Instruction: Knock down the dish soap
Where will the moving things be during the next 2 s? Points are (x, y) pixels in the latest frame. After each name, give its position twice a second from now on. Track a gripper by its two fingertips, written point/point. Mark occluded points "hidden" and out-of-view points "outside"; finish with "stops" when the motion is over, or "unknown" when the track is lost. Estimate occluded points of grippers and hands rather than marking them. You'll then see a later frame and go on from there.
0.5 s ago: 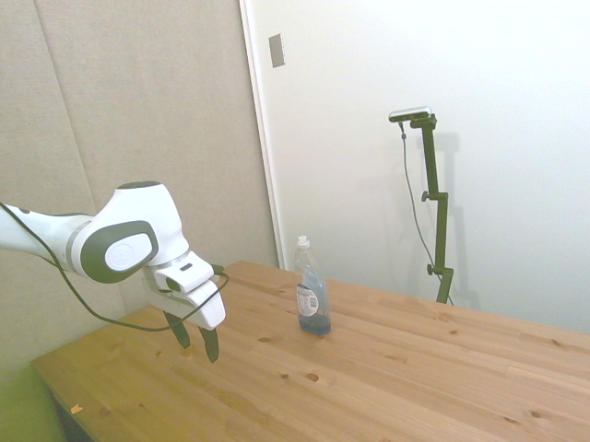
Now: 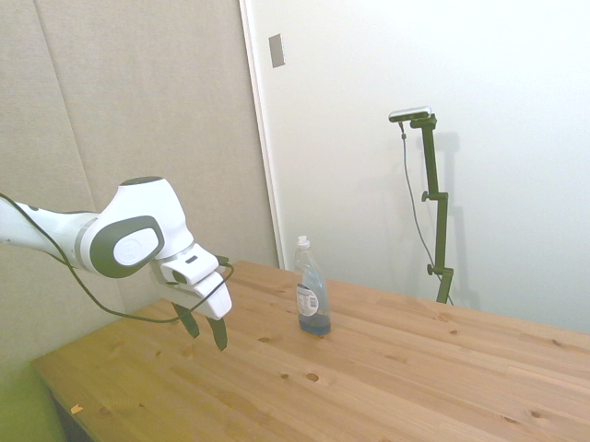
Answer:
clear bottle of blue dish soap: (312, 293) (312, 293) (312, 293) (319, 289) (342, 292)
robot gripper: (195, 337)/(222, 350) (237, 311)/(255, 320) (274, 305)/(281, 308) (305, 286)/(308, 285) (334, 277)/(336, 276)

